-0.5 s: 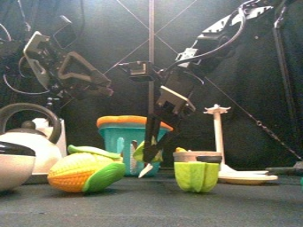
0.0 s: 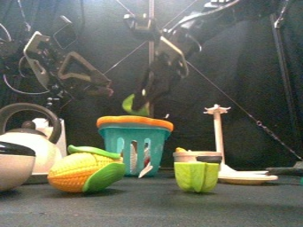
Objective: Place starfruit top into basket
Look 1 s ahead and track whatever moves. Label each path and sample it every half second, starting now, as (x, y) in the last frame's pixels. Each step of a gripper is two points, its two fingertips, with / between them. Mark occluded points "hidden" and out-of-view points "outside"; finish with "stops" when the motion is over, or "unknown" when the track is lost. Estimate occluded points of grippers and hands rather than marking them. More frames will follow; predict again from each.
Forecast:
green starfruit top: (136, 106) (128, 111) (123, 143)
right gripper: (134, 110)/(139, 104) (122, 114)/(128, 109) (112, 136)/(126, 132)

